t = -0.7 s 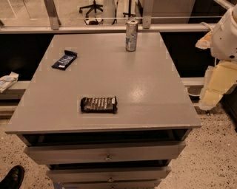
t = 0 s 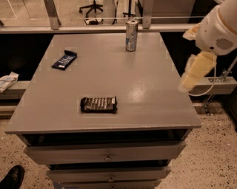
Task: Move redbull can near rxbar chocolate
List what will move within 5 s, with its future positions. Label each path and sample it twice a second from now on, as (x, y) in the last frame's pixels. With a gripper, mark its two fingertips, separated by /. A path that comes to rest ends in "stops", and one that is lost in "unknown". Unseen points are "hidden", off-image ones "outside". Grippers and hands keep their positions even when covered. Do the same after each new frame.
robot gripper: (182, 90)/(184, 36) (168, 78)/(176, 30) (154, 67)/(167, 25) (143, 57)/(159, 22) (136, 50)/(149, 23) (129, 43)/(140, 24) (126, 39)/(135, 26) (125, 36)/(131, 27) (124, 34)/(128, 29) (124, 33)/(128, 28) (125, 35)/(130, 29)

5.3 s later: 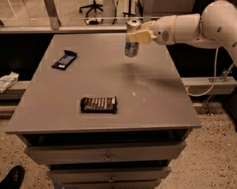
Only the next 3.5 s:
silver Red Bull can: (133, 38) (134, 50) (130, 62) (124, 71) (120, 76) (117, 79) (117, 81) (117, 81)
robot gripper: (127, 37)/(131, 31) (127, 49)/(133, 42) (123, 61)/(128, 54) (118, 69)/(123, 62) (113, 76)/(118, 68) (110, 79)/(118, 67) (111, 85)/(120, 65) (130, 90)/(142, 57)

